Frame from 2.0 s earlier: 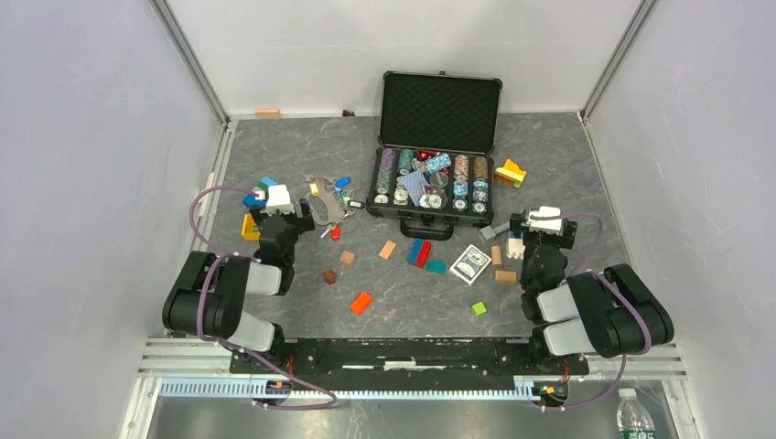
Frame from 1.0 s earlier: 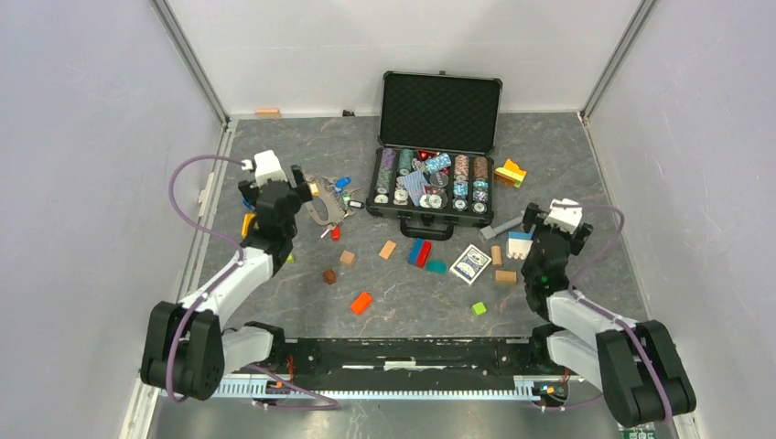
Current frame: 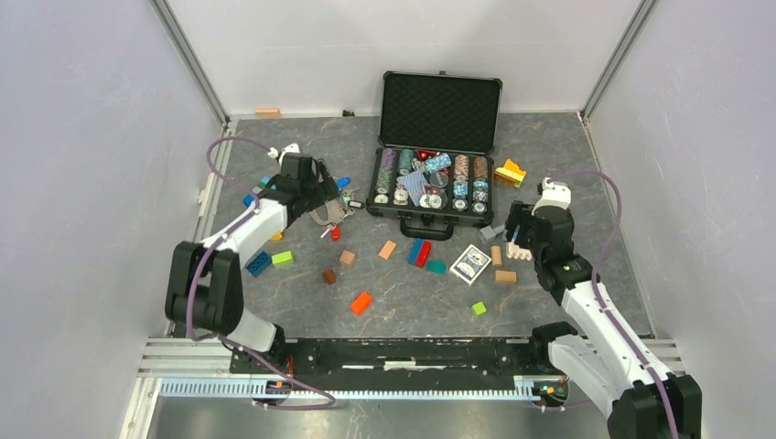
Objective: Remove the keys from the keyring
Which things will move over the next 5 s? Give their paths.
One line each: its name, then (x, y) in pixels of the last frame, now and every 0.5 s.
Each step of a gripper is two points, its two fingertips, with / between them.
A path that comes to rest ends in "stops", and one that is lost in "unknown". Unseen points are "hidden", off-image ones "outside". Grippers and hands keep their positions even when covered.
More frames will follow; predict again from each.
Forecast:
metal keyring with colored keys: (331, 204) (331, 204) (331, 204) (331, 204) (330, 204) (326, 208) (341, 227) (365, 250) (390, 273) (378, 274) (368, 276)
robot's left gripper: (309, 203)/(335, 190) (312, 181)/(334, 172) (315, 184)/(331, 179) (317, 183)/(329, 180) (323, 182)/(325, 182) (319, 185)/(319, 185) (328, 170)/(328, 170) (372, 190)/(372, 190) (408, 243)/(408, 243) (399, 250)/(399, 250) (375, 269)/(375, 269)
robot's right gripper: (509, 223)/(538, 227) (500, 228)/(522, 228) (496, 232)/(512, 232) (496, 233)/(509, 232) (496, 233)/(507, 232) (496, 232)/(507, 232) (498, 226)/(508, 225) (491, 220)/(502, 218) (470, 231)/(480, 219) (452, 249)/(457, 235) (410, 298)/(410, 279)

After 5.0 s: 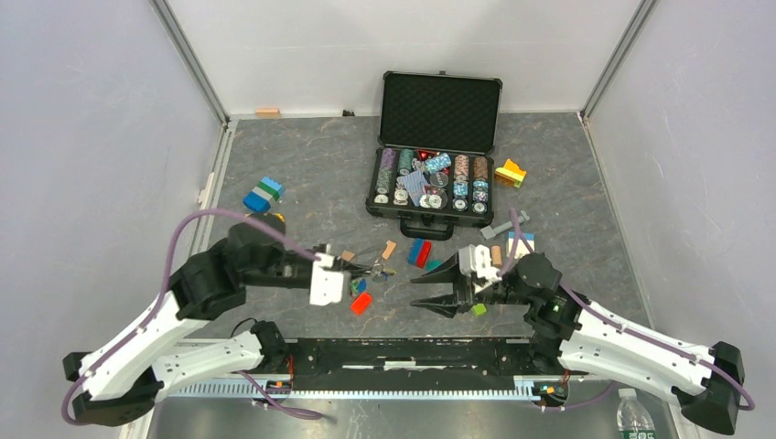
metal keyring with colored keys: (367, 276) (377, 290) (381, 291) (380, 292) (380, 293) (380, 295) (380, 296) (375, 294) (377, 298) (420, 249) (420, 252)
robot's left gripper: (372, 272)/(372, 272) (369, 289)/(369, 289) (373, 289)/(373, 289) (373, 293)/(373, 293) (373, 294)/(373, 294) (374, 295)/(374, 295) (375, 294)/(375, 294) (373, 294)/(373, 294) (370, 292)/(370, 293) (385, 266)/(379, 311) (387, 235)/(398, 277)
robot's right gripper: (410, 300)/(410, 281) (408, 308)/(407, 287) (398, 303)/(398, 285) (393, 298)/(393, 283) (389, 296)/(390, 285) (387, 301)/(387, 288) (386, 298)/(386, 294) (387, 288)/(387, 288) (399, 268)/(399, 268) (415, 243)/(415, 243) (418, 235)/(418, 235)

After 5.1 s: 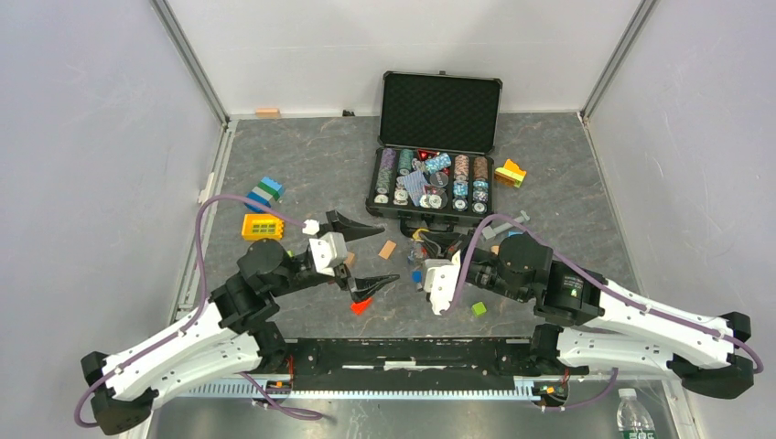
metal keyring with colored keys: (420, 252) (399, 268) (415, 250) (411, 254) (402, 257) (394, 258) (387, 259) (390, 262) (395, 262) stops
robot's left gripper: (387, 232)/(400, 273) (391, 232)/(405, 271) (386, 232)/(399, 273) (384, 231)/(397, 272) (387, 226)/(400, 270) (394, 232)/(404, 277) (400, 238)/(407, 279) (401, 238)/(407, 268) (402, 245)/(405, 262) (402, 248)/(404, 265) (403, 253)/(405, 270)
robot's right gripper: (419, 234)/(419, 234) (417, 227)/(417, 227) (413, 228)/(413, 228) (413, 220)/(413, 220) (408, 229)/(408, 229) (404, 234)/(404, 234) (400, 235)/(400, 235) (398, 238)/(398, 238) stops

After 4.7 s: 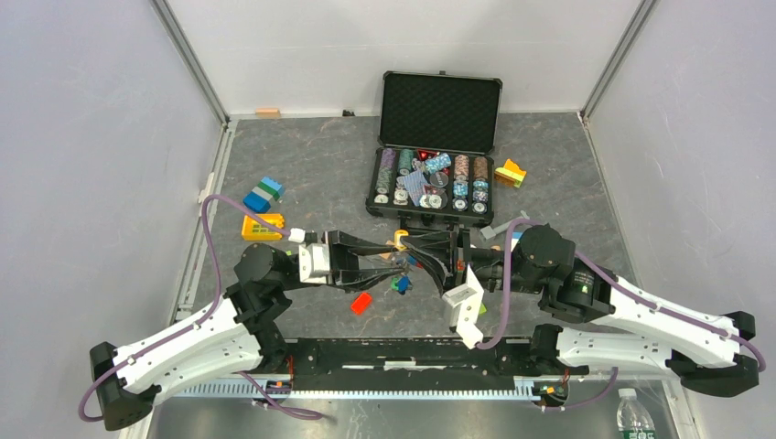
metal keyring with colored keys: (399, 263) (400, 268) (402, 273) (397, 271) (405, 272) (402, 274) (401, 276) (402, 276) (405, 274) stops
robot's left gripper: (403, 250)/(404, 268) (404, 254)/(405, 271) (396, 255)/(398, 284) (399, 259)/(400, 279) (405, 257)/(406, 270) (405, 256)/(406, 267) (405, 255)/(406, 268) (408, 259)/(408, 264) (410, 267)/(410, 267) (414, 265)/(414, 265) (418, 260)/(418, 260)
robot's right gripper: (400, 240)/(400, 240) (400, 243)/(400, 243) (405, 241)/(405, 241) (405, 243)/(405, 243) (403, 247)/(403, 247) (403, 249)/(403, 249) (402, 250)/(402, 250) (402, 251)/(402, 251) (405, 253)/(405, 253) (415, 257)/(416, 257) (435, 296)/(440, 278)

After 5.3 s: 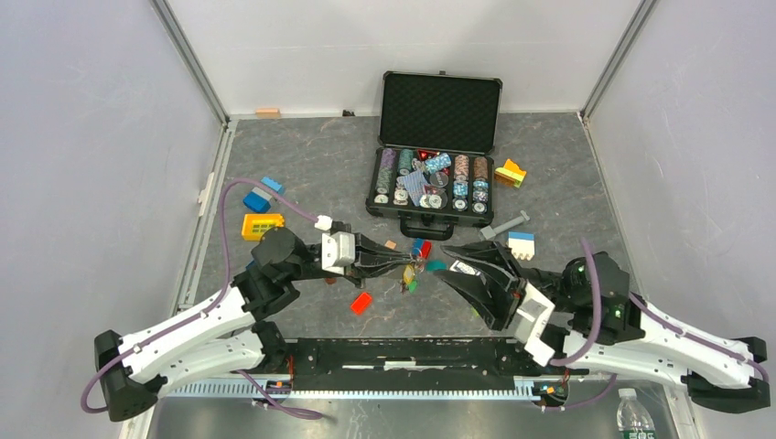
metal keyring with colored keys: (411, 268) (404, 280) (381, 249) (365, 229) (366, 227) (369, 229) (370, 230) (371, 232) (373, 234) (375, 237) (377, 241)
robot's left gripper: (416, 258)/(416, 258) (406, 269)/(406, 269) (379, 250)/(379, 250) (365, 215)/(365, 215) (369, 217)/(369, 217) (370, 218)/(370, 218) (371, 220)/(371, 220) (375, 223)/(375, 223) (377, 223)/(377, 223) (378, 226)/(378, 226) (379, 233)/(379, 233)
robot's right gripper: (432, 270)/(438, 250) (424, 279)/(428, 261) (419, 267)/(425, 246) (382, 265)/(390, 238) (380, 242)/(388, 225) (367, 248)/(375, 231) (367, 241)/(374, 229) (365, 240)/(368, 233) (366, 237)/(366, 237) (377, 238)/(377, 238) (378, 240)/(378, 240)

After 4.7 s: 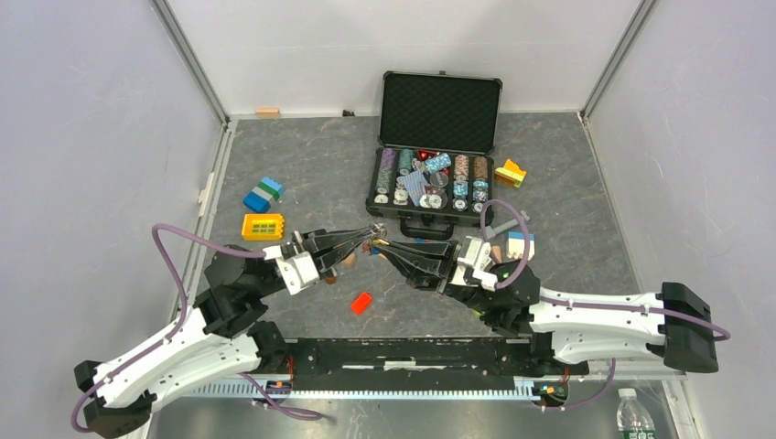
metal keyring with colored keys: (376, 238) (378, 245) (380, 248) stops
robot's left gripper: (378, 228)/(378, 228) (380, 236)/(380, 236) (382, 239)/(382, 239) (385, 243)/(385, 243) stops
robot's right gripper: (374, 241)/(374, 241) (383, 241)/(383, 241) (382, 246)/(382, 246) (387, 246)/(387, 246) (394, 241)/(394, 241) (400, 241)/(400, 241) (397, 249)/(397, 249) (389, 259)/(389, 259) (380, 263)/(380, 263) (375, 263)/(375, 263) (372, 261)/(372, 261)

